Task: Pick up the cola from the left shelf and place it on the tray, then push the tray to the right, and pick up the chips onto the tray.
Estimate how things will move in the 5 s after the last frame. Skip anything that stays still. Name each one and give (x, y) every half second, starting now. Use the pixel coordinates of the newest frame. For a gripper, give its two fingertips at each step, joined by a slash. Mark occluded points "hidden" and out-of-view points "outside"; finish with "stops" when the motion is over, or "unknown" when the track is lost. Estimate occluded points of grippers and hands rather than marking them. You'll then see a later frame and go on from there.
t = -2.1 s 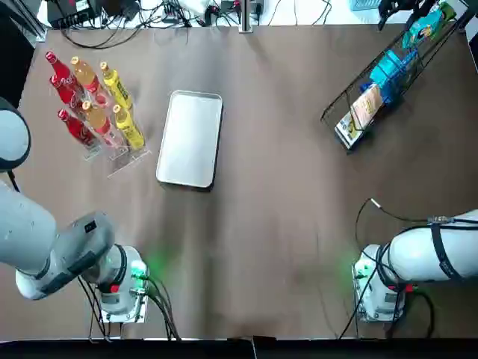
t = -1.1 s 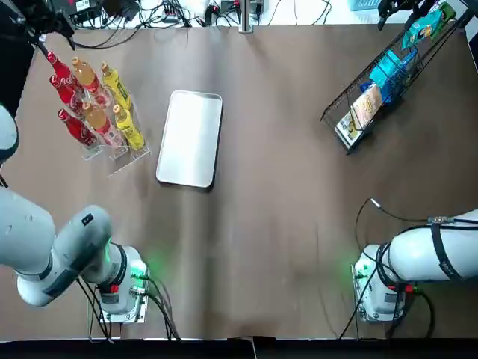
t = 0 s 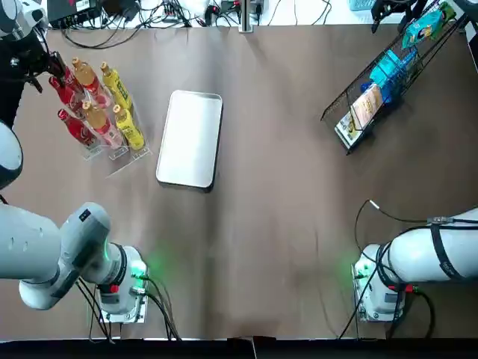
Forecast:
red cola bottle: (69, 98) (68, 99) (67, 96) (57, 83) (65, 62) (94, 53) (121, 53) (145, 70) (167, 92) (178, 114) (183, 122)
left gripper: (41, 92)/(63, 85) (48, 90)/(60, 85) (50, 86)/(60, 82) (37, 67)/(48, 62) (41, 41)/(52, 35) (74, 31)/(85, 26) (103, 32)/(113, 28) (129, 51)/(139, 48) (155, 77)/(164, 74) (168, 103)/(177, 99) (172, 112)/(182, 107)
right gripper: (373, 33)/(400, 33) (373, 34)/(399, 34) (373, 34)/(399, 34) (373, 33)/(399, 32) (375, 27)/(401, 26) (378, 23)/(404, 20) (391, 18)/(416, 11) (407, 15)/(429, 6) (418, 16)/(438, 7) (424, 22)/(443, 13) (424, 27)/(442, 19)

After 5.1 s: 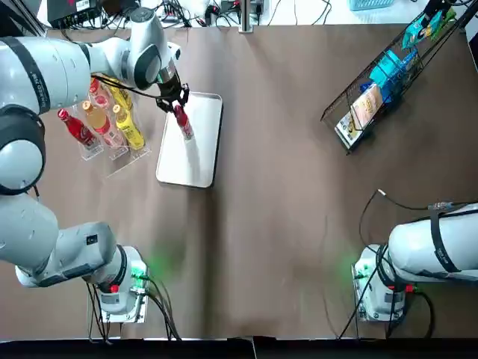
teal chips bag: (423, 28) (422, 30) (422, 31) (422, 32) (421, 33) (421, 36) (420, 30) (399, 33) (370, 38) (343, 46) (330, 60)
left gripper: (173, 112)/(183, 108) (166, 100)/(186, 88) (146, 69)/(168, 54) (134, 66)/(157, 56) (137, 79)/(159, 71) (142, 97)/(163, 91) (148, 112)/(167, 107) (154, 119)/(169, 115) (160, 123)/(170, 121) (164, 126)/(170, 125) (166, 126)/(170, 125)
right gripper: (423, 28)/(441, 19) (424, 28)/(441, 19) (425, 28)/(439, 21) (426, 27)/(435, 23) (428, 28)/(433, 25) (429, 30)/(432, 28) (428, 22)/(432, 20) (406, 24)/(410, 22) (377, 30)/(380, 29) (350, 39)/(353, 38) (336, 52)/(339, 52)

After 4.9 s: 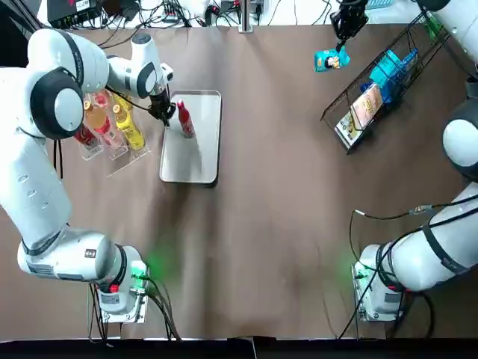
red cola bottle: (186, 120) (190, 118) (207, 118) (224, 118) (243, 119) (253, 123) (262, 127) stops
silver rectangular tray: (191, 137) (196, 134) (211, 134) (227, 135) (245, 135) (256, 140) (264, 144) stops
teal chips bag: (332, 59) (327, 61) (328, 61) (329, 61) (325, 67) (314, 84) (302, 99) (296, 106) (288, 116) (286, 123) (283, 130)
left gripper: (165, 126)/(170, 125) (169, 126)/(173, 125) (184, 125)/(188, 124) (200, 124)/(204, 123) (217, 125)/(221, 124) (228, 129)/(232, 128) (235, 132)/(239, 131) (232, 126)/(243, 124) (211, 98)/(232, 93) (168, 70)/(191, 68) (125, 42)/(150, 43)
right gripper: (337, 52)/(340, 51) (333, 54)/(336, 54) (333, 54)/(336, 53) (334, 53)/(337, 53) (330, 60)/(333, 60) (318, 76)/(321, 75) (306, 92)/(309, 91) (301, 99)/(304, 99) (294, 109)/(297, 108) (290, 116)/(294, 116) (287, 123)/(291, 123)

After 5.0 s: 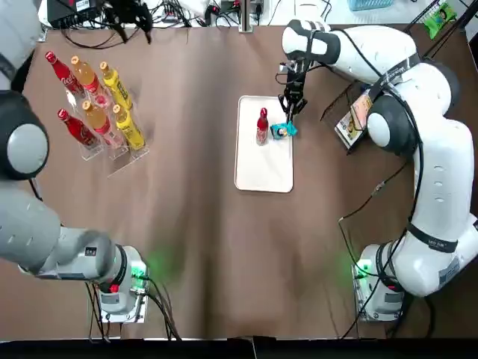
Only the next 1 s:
right gripper: (287, 123)/(291, 123) (284, 116)/(299, 118) (310, 54)/(327, 61)

